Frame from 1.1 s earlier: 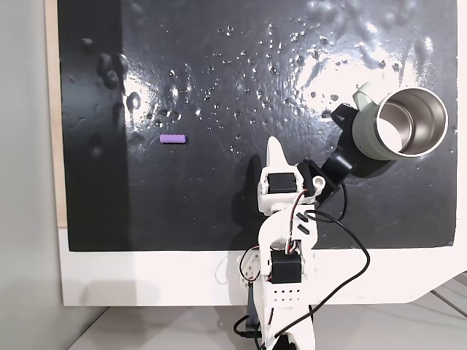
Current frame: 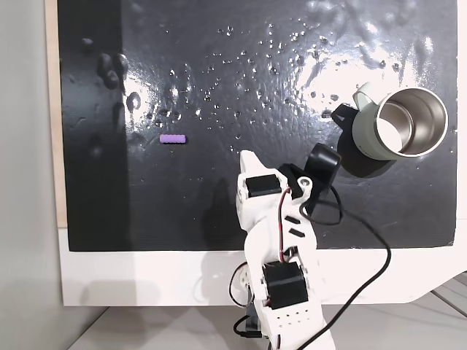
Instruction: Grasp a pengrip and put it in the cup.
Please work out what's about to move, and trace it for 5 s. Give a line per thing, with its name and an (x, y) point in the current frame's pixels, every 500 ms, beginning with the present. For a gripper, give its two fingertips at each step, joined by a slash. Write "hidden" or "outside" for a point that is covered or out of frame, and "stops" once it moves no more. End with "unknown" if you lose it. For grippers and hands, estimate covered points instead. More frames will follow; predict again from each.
purple pen grip: (173, 139) (173, 139) (173, 139) hidden hidden hidden hidden hidden (233, 117) (290, 127) (342, 133)
gripper: (248, 149)/(248, 149) (210, 139)/(212, 121) (195, 127)/(199, 107) (183, 137)/(185, 119) (177, 137)/(178, 120) (178, 137)/(179, 124) (177, 135)/(177, 134) (160, 114)/(160, 113) (200, 108)/(200, 107) (298, 123)/(298, 122) (383, 136)/(384, 135)

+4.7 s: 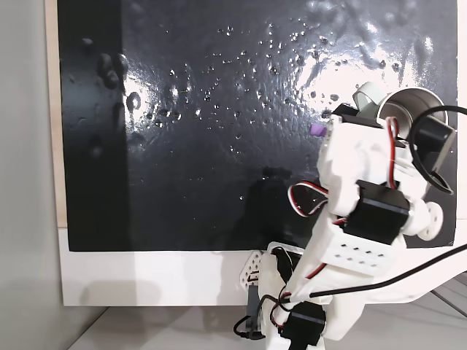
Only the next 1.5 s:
purple pen grip: (328, 133) (350, 133) (373, 133) (390, 133)
gripper: (335, 129)/(335, 127) (413, 130)/(413, 129) (438, 120)/(439, 118) (437, 120)/(463, 79)

